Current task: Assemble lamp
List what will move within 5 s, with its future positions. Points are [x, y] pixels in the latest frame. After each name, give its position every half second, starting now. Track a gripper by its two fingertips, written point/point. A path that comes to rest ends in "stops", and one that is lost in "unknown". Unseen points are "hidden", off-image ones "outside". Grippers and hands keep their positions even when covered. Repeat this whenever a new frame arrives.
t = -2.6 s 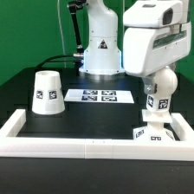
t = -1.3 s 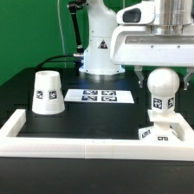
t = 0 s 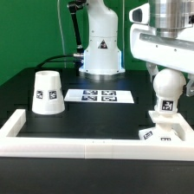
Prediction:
gripper: [159, 84]/[185, 93] [154, 87]/[191, 89] [152, 90]/[189, 89] [156, 93]/[186, 88] [160, 95]/[179, 88] [168, 94]/[172, 86] [166, 94]/[170, 87] [159, 93]/[175, 88] [153, 91]/[180, 90] [149, 90]/[180, 91] [151, 89]/[180, 93]

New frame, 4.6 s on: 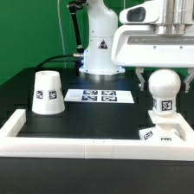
white lamp bulb: [165, 91] [166, 91] [166, 92] [166, 93] stops
gripper: [149, 90]/[180, 91] [152, 88]/[180, 93] [157, 88]/[178, 95] [159, 88]/[179, 97] [158, 89]/[191, 94] [152, 92]/[189, 93] [151, 95]/[185, 91] [155, 94]/[180, 88] [160, 95]/[171, 88] [161, 97]/[162, 89] [158, 96]/[161, 90]

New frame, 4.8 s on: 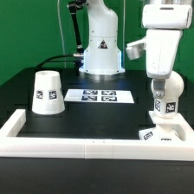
gripper: [159, 97]/[161, 90] [154, 96]/[165, 90] [151, 94]/[174, 91] [150, 93]/[180, 92] [150, 94]/[181, 91] [153, 95]/[177, 90] [158, 97]/[174, 91] [158, 97]/[172, 92] [154, 95]/[180, 93] [151, 94]/[181, 95] [151, 93]/[181, 96]

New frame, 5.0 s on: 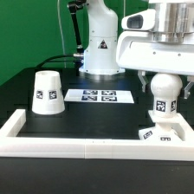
gripper: [151, 93]/[181, 96] [156, 91]/[179, 97] [163, 90]/[177, 98] [168, 89]/[173, 99] [161, 88]/[181, 98] [156, 90]/[186, 96] [151, 90]/[188, 91] [151, 92]/[185, 89] [157, 95]/[182, 89] [162, 97]/[172, 88] [164, 97]/[168, 89]

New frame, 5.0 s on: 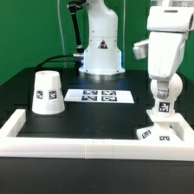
white lamp bulb: [166, 93] [167, 93] [167, 93] [166, 93] [163, 93] [161, 92] [159, 92] stops
white lamp base: [161, 131] [162, 130] [162, 130] [162, 130] [158, 131] [155, 131] stops
gripper: [164, 97]/[168, 89] [160, 95]/[174, 90] [154, 93]/[180, 91] [151, 92]/[180, 93] [151, 90]/[178, 95] [152, 89]/[176, 96] [150, 89]/[180, 97] [146, 70]/[176, 75] [130, 64]/[157, 66] [115, 68]/[144, 70] [70, 69]/[98, 69]

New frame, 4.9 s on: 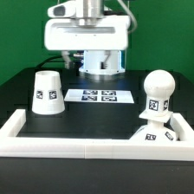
white conical lamp shade: [48, 93] [48, 93] [48, 93] [48, 93] [50, 92] [62, 85] [73, 78] [85, 70] [96, 59] [118, 48] [142, 37]
gripper: [79, 69]/[107, 69] [58, 71]/[85, 71] [53, 72]/[80, 73] [50, 75]/[76, 76] [50, 79]/[77, 80] [60, 80]/[68, 80] [65, 80]/[66, 80] [99, 54]/[101, 54] [109, 44]/[110, 44] [129, 33]/[131, 33] [158, 19]/[160, 18]

